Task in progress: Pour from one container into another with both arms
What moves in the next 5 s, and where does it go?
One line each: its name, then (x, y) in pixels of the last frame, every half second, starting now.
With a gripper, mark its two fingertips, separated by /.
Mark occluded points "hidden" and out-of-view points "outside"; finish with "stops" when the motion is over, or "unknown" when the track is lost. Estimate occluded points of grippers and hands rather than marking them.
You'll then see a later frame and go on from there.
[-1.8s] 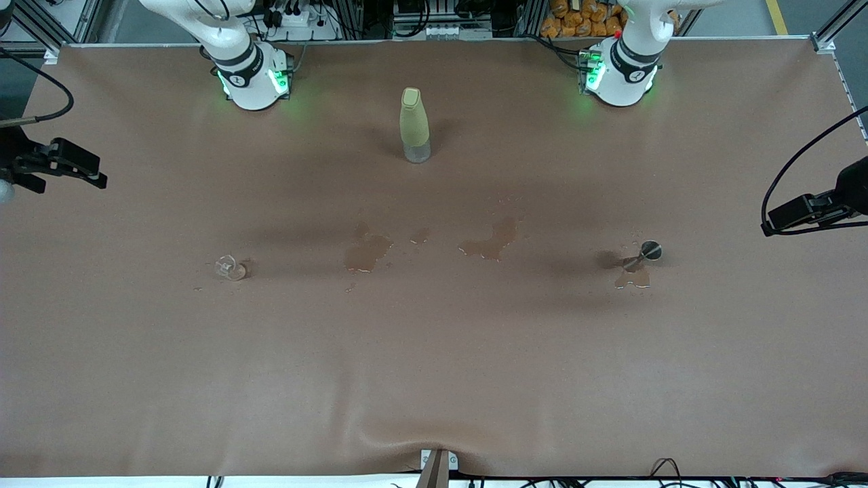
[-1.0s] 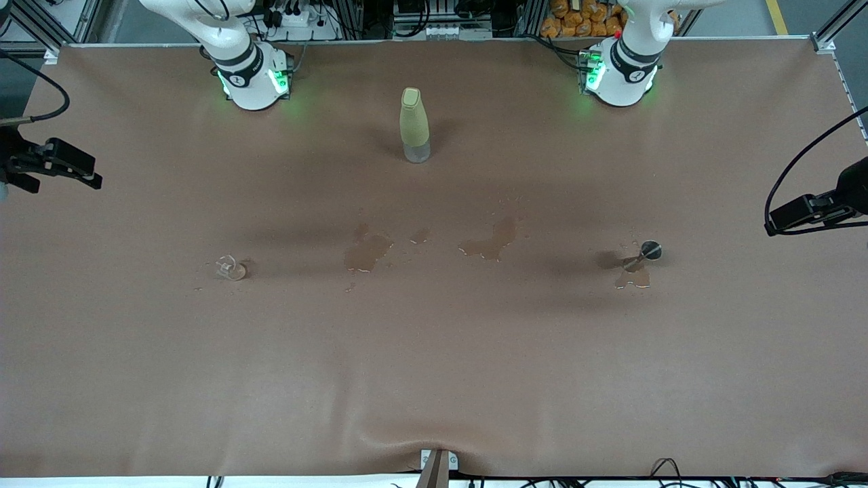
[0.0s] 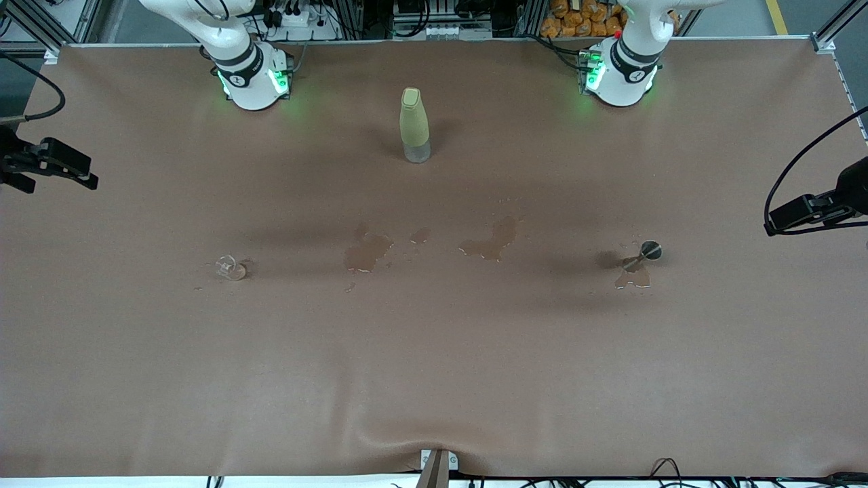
robot's left gripper: (769, 231)/(820, 222) (769, 231)/(821, 222) (769, 231)/(821, 222) (769, 231)/(821, 222) (769, 231)/(820, 222) (769, 231)/(820, 222) (768, 229)/(821, 224) (770, 224)/(821, 236) (751, 218)/(787, 251) (732, 216)/(749, 258) (706, 216)/(709, 258)
robot's right gripper: (36, 188)/(94, 184) (34, 188)/(93, 184) (35, 188)/(93, 184) (35, 188)/(94, 184) (37, 188)/(95, 184) (36, 180)/(95, 171) outside/(51, 139) outside/(15, 140) outside/(9, 157) (51, 224)/(62, 181) (111, 237)/(119, 199)

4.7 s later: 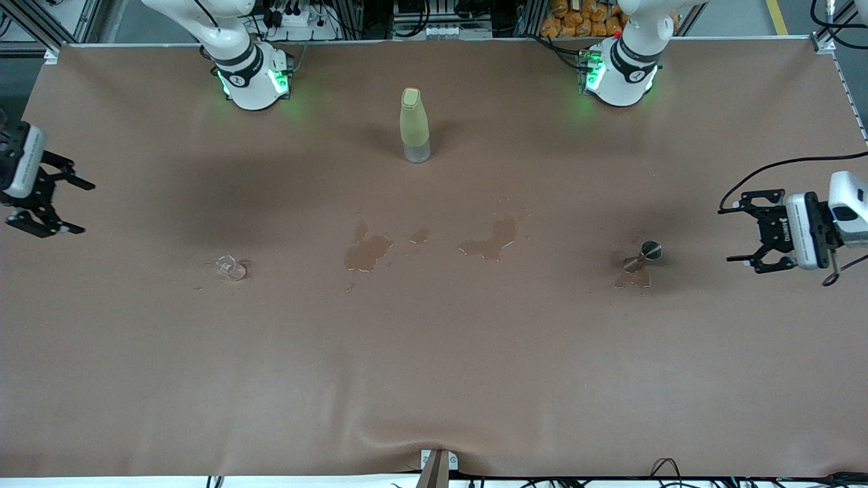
metal jigger: (643, 256) (643, 256) (643, 256) (643, 256) (643, 256) (643, 256) (642, 259) (642, 263) (633, 270) (606, 278) (579, 277)
robot's left gripper: (720, 215)/(729, 258) (691, 220)/(693, 260) (669, 226)/(668, 264) (652, 233)/(652, 269) (647, 238)/(648, 274) (638, 242)/(639, 277) (636, 247)/(637, 273) (635, 258)/(636, 267) (630, 271)/(631, 279) (597, 279)/(597, 288) (569, 279)/(569, 288)
robot's right gripper: (81, 230)/(91, 190) (134, 245)/(142, 209) (167, 258)/(174, 226) (192, 265)/(203, 233) (207, 269)/(219, 237) (214, 275)/(227, 243) (219, 282)/(234, 250) (228, 285)/(242, 254) (237, 289)/(252, 257) (243, 286)/(254, 264) (248, 281)/(250, 276)

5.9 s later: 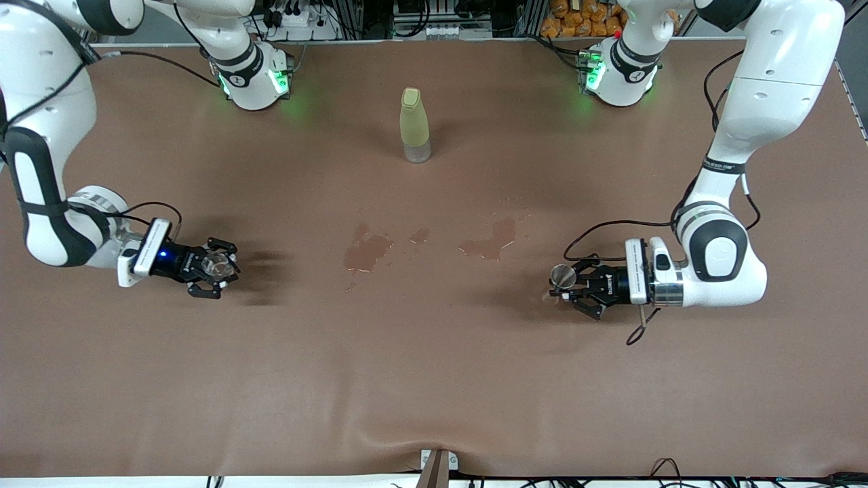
small clear glass cup: (218, 267) (213, 247) (203, 217) (230, 209) (264, 207) (310, 205) (347, 201) (355, 197) (362, 193) (370, 188) (371, 191)
metal jigger: (557, 282) (508, 281) (462, 276) (428, 268) (394, 259) (370, 249) (362, 244) (363, 246) stops
robot's left gripper: (549, 284)/(550, 293) (499, 283)/(499, 292) (454, 278)/(454, 288) (417, 271)/(417, 280) (388, 260)/(389, 270) (365, 249)/(365, 257) (360, 246)/(360, 254) (361, 248)/(361, 256) stops
robot's right gripper: (244, 278)/(246, 273) (242, 252)/(243, 246) (237, 219)/(237, 211) (265, 206)/(264, 198) (300, 208)/(300, 200) (346, 207)/(346, 199) (379, 205)/(380, 197) (398, 198)/(399, 190) stops

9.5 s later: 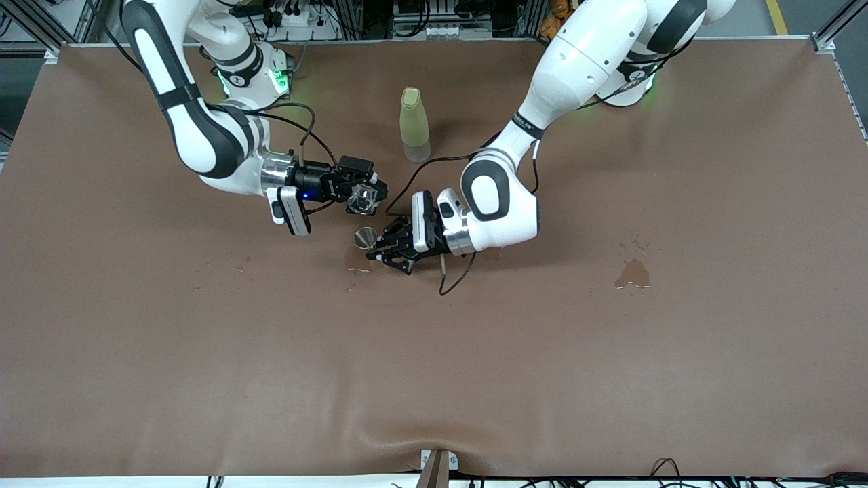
small clear glass cup: (362, 197) (362, 198) (362, 198) (362, 198) (363, 197) (366, 194) (362, 194) (329, 208) (279, 215) (214, 218) (200, 235)
metal jigger: (368, 245) (368, 245) (368, 245) (368, 245) (368, 244) (369, 243) (370, 243) (376, 246) (406, 257) (456, 268) (527, 275)
robot's left gripper: (366, 248)/(366, 256) (367, 248)/(366, 256) (367, 248)/(367, 256) (367, 247)/(367, 256) (367, 246)/(367, 254) (367, 245)/(367, 254) (368, 245)/(368, 253) (374, 249)/(374, 257) (405, 262)/(406, 270) (453, 274)/(455, 283) (520, 281)/(522, 291)
robot's right gripper: (397, 195)/(397, 190) (397, 194)/(397, 190) (397, 193)/(396, 189) (397, 191)/(396, 188) (398, 188)/(397, 185) (400, 183)/(398, 182) (398, 184)/(397, 181) (365, 205)/(364, 199) (313, 221)/(314, 214) (248, 227)/(249, 220) (223, 245)/(224, 239)

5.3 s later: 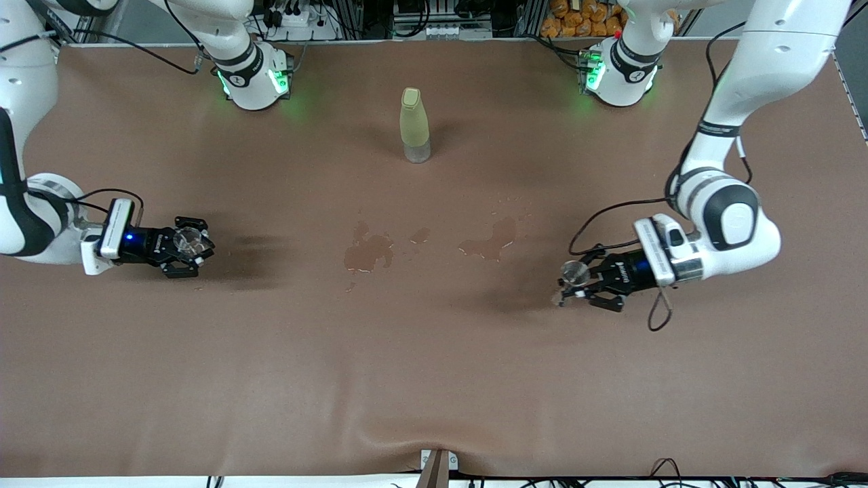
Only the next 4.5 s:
small clear glass cup: (193, 245) (203, 252) (214, 258) (222, 264) (222, 268) stops
metal jigger: (568, 279) (593, 271) (618, 263) (640, 255) (648, 249) stops
robot's left gripper: (559, 284)/(562, 294) (609, 277)/(612, 286) (620, 269)/(623, 278) (627, 258)/(630, 266) (636, 251)/(640, 259) (641, 246)/(644, 254) (641, 246)/(644, 254) (641, 245)/(644, 254) (641, 236)/(648, 256) (664, 230)/(674, 262)
robot's right gripper: (221, 252)/(221, 246) (235, 258)/(235, 252) (241, 264)/(242, 259) (245, 270)/(245, 265) (243, 277)/(243, 272) (241, 281)/(243, 268) (224, 297)/(230, 264) (192, 301)/(196, 266) (141, 301)/(148, 261) (85, 279)/(104, 237)

